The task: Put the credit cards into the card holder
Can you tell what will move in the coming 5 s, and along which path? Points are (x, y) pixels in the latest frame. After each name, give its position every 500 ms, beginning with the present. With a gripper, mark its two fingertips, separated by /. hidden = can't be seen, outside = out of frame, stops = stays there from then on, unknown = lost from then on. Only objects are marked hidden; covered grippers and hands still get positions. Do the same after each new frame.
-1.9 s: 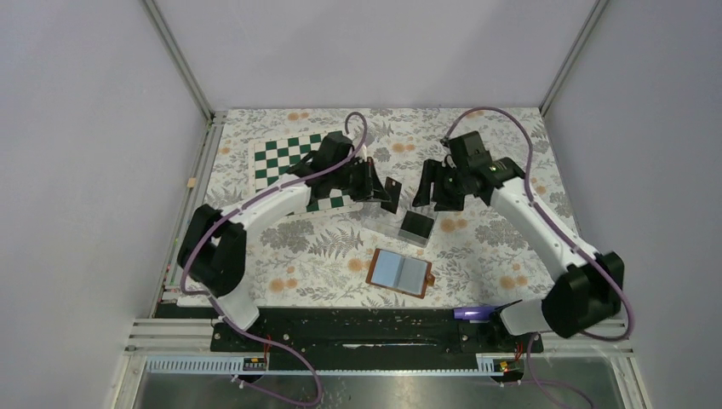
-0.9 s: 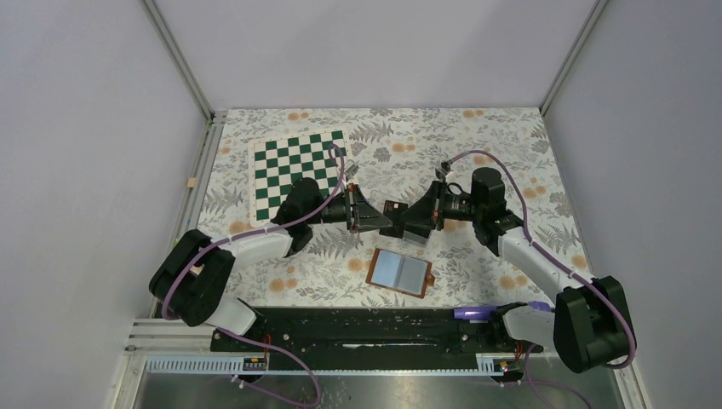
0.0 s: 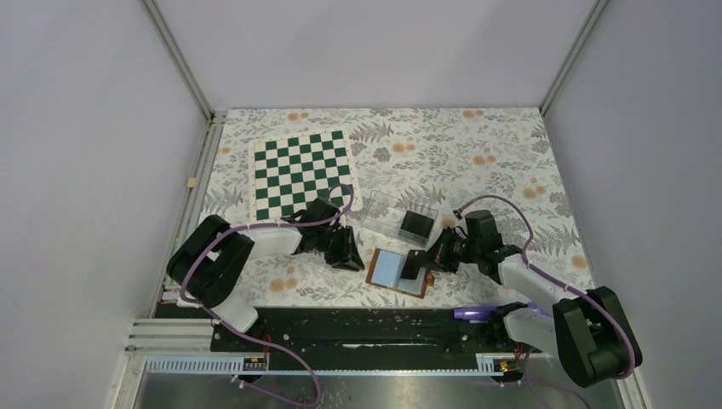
brown leather card holder: (399, 272) (407, 272) (409, 273) (410, 274) (410, 274) (410, 273) (409, 270) (411, 271) stops
robot's left gripper: (359, 269)/(364, 267) (377, 283)/(377, 283) stops

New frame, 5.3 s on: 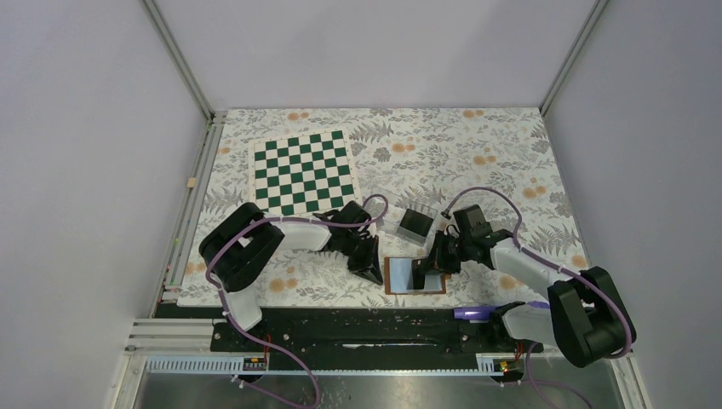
black credit card: (419, 273) (419, 275) (419, 277) (416, 277) (410, 277) (409, 277) (410, 277) (411, 277) (397, 273) (371, 269) (362, 270)
brown leather card holder: (415, 276) (415, 277) (414, 278) (415, 278) (417, 279) (419, 280) (421, 280) (421, 280) (409, 276) (384, 273) (375, 273)
robot's left gripper: (381, 282)/(381, 282) (382, 281)/(382, 281) (383, 279)/(383, 279) (385, 277)/(385, 277) (385, 277)/(385, 277) (378, 273)/(383, 272) (389, 265)/(400, 260) (401, 271)/(408, 268) (390, 272)/(390, 272) (360, 267)/(361, 267) (357, 262)/(358, 263)
robot's right gripper: (420, 272)/(420, 272) (414, 274)/(414, 274) (417, 274)/(425, 277) (417, 272)/(427, 275) (406, 272)/(414, 275) (415, 270)/(428, 273) (429, 278)/(441, 281) (425, 278)/(434, 281) (423, 277)/(433, 281) (413, 267)/(425, 269) (409, 274)/(422, 276)

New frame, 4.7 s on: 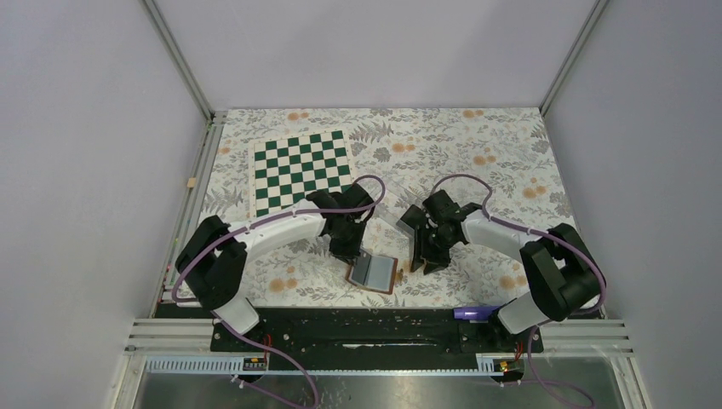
robot's left gripper: (353, 264)/(354, 264) (359, 262)/(360, 263) (362, 263)/(364, 264) (361, 264)/(363, 265) (354, 267)/(356, 268) (354, 270)/(356, 271) (351, 269)/(353, 269) (344, 266)/(346, 266) (346, 266)/(360, 269) (369, 272)/(383, 271) (379, 277)/(391, 274)
robot's right gripper: (412, 270)/(423, 272) (406, 273)/(420, 276) (398, 277)/(413, 280) (396, 277)/(413, 280) (402, 278)/(414, 279) (389, 276)/(405, 279) (386, 278)/(399, 280) (394, 287)/(404, 287) (394, 286)/(399, 286) (395, 287)/(396, 287) (395, 283)/(405, 284)

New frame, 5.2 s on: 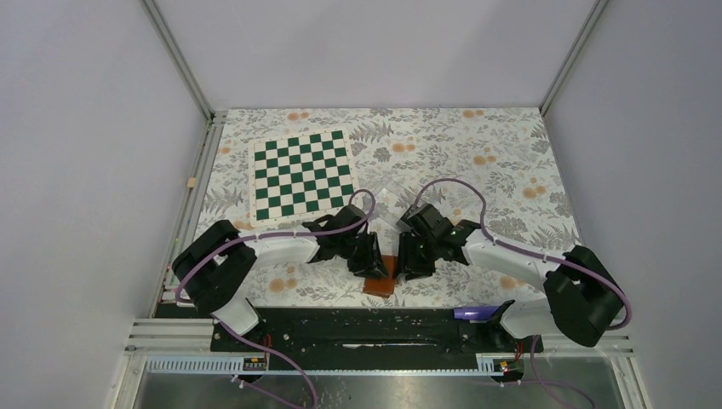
robot's right gripper: (394, 275)/(405, 277) (388, 268)/(396, 269) (390, 267)/(396, 267) (390, 264)/(392, 264) (389, 269)/(390, 269) stops

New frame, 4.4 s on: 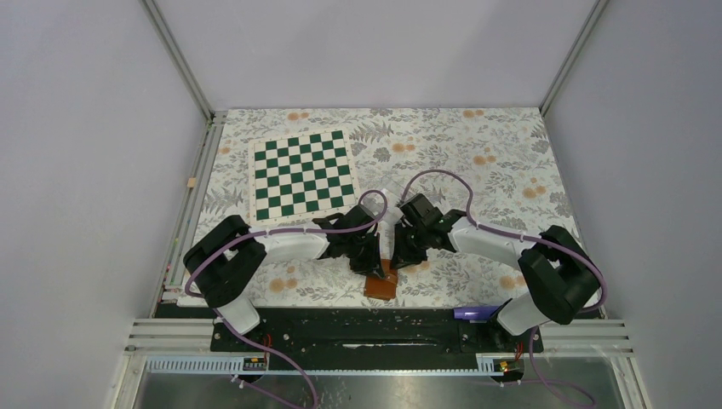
robot's right gripper: (392, 267)/(393, 267) (390, 271)/(390, 271) (389, 271)/(389, 271) (393, 279)/(393, 279) (393, 279)/(393, 279) (391, 279)/(391, 279) (390, 277)/(391, 277) (389, 271)/(390, 271) (386, 274)/(386, 274) (383, 276)/(383, 276) (382, 278)/(382, 278)

